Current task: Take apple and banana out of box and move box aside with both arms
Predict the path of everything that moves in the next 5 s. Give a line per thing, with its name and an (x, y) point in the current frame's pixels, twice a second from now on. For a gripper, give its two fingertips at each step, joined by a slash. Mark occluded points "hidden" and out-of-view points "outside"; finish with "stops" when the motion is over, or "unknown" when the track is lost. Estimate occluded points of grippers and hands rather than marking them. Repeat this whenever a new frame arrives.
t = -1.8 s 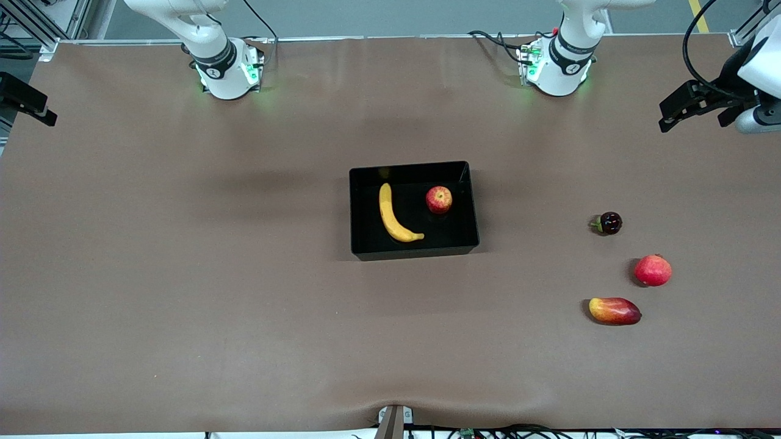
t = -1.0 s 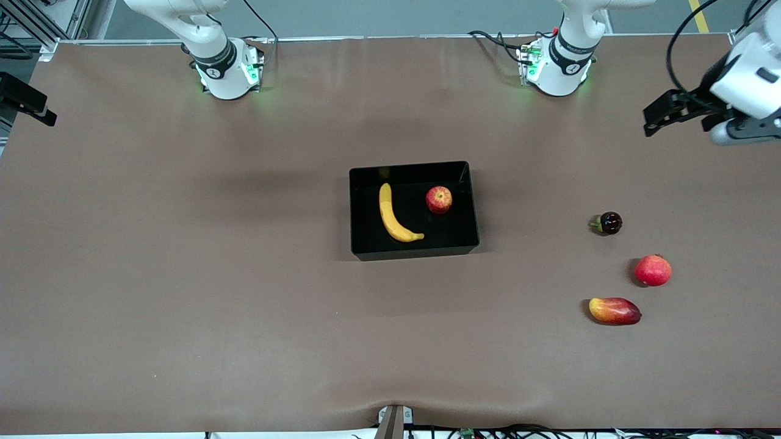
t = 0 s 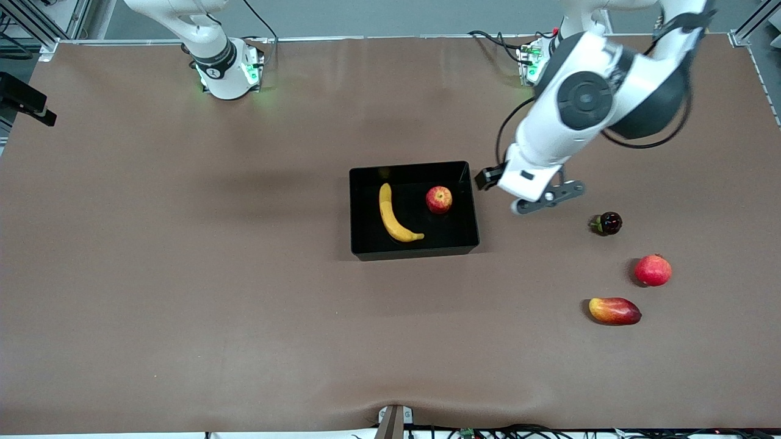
red apple: (439, 199) (439, 199) hidden hidden (442, 204) (486, 213) (568, 230) (589, 250) (603, 267) stops
robot's left gripper: (486, 186)/(524, 173) (439, 198)/(471, 182) (427, 201)/(456, 185) (423, 206)/(451, 191) (426, 207)/(447, 196) (447, 211)/(474, 199) (555, 238)/(584, 226) (580, 261)/(605, 251) (591, 272)/(615, 263) (584, 275)/(617, 264) (484, 242)/(520, 233)

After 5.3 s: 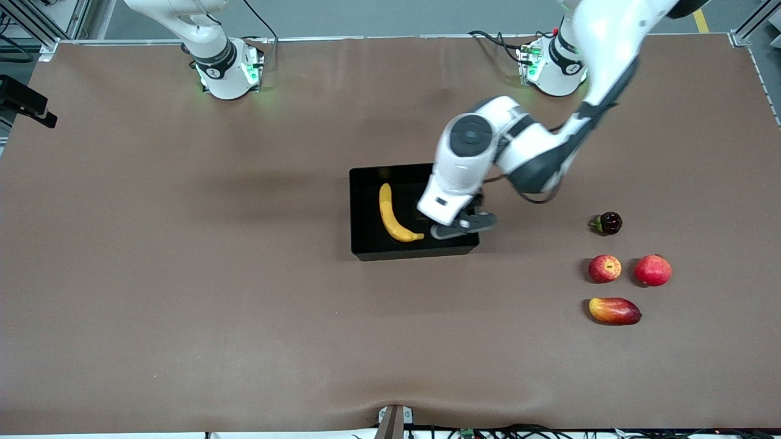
yellow banana: (394, 217) (394, 217) (392, 220) (392, 227) (451, 233) (514, 246) hidden hidden (559, 271) stops
black box: (414, 210) (414, 210) (414, 210) (414, 210) (414, 213) (414, 213) (414, 213) (414, 213) (414, 213) (414, 213) (377, 225)
robot's left gripper: (425, 219)/(460, 211) (381, 223)/(412, 213) (376, 229)/(399, 221) (377, 234)/(389, 230) (430, 232)/(444, 227) (515, 250)/(530, 248) (524, 258)/(538, 258) (543, 271)/(556, 273) (544, 274)/(563, 277) (562, 279)/(601, 280) (614, 235)/(662, 229)
robot's right gripper: outside/(54, 123) (0, 122)/(55, 124) (2, 123)/(56, 126) (8, 132)/(61, 135) (37, 156)/(85, 159) (167, 189)/(208, 185) (278, 214)/(316, 209) (326, 226)/(360, 222) (341, 226)/(360, 224) (353, 224)/(355, 224) (318, 229)/(320, 229)

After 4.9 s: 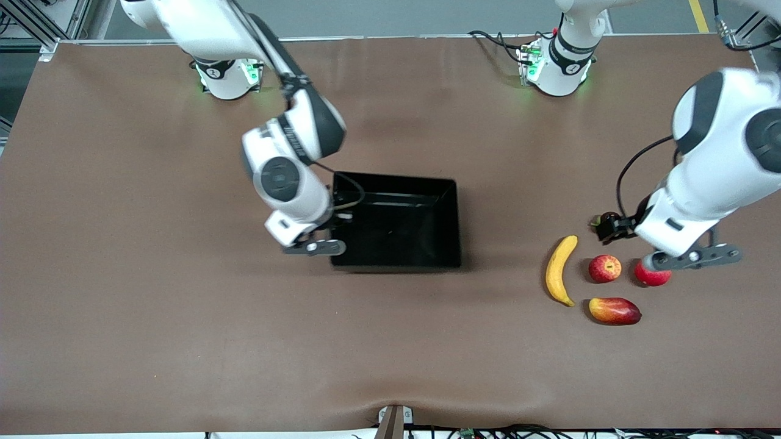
black box: (395, 222) (301, 239) (197, 232) (165, 230) (167, 236) stops
robot's left gripper: (604, 242)/(650, 237) (638, 186)/(692, 179) (655, 151)/(706, 145) (652, 143)/(703, 137) (664, 142)/(716, 134) (686, 126)/(740, 116) (682, 127)/(736, 117) (680, 127)/(734, 118) (679, 128)/(733, 119) (680, 130)/(734, 121) (674, 137)/(728, 128)
robot's right gripper: (334, 226)/(336, 226) (233, 237)/(235, 237) (128, 239)/(130, 238) (103, 238)/(104, 238) (101, 240)/(111, 239) (56, 240)/(86, 232) (8, 242)/(50, 223) outside/(46, 174) (24, 127)/(74, 129) (46, 118)/(93, 124) (38, 119)/(86, 126)

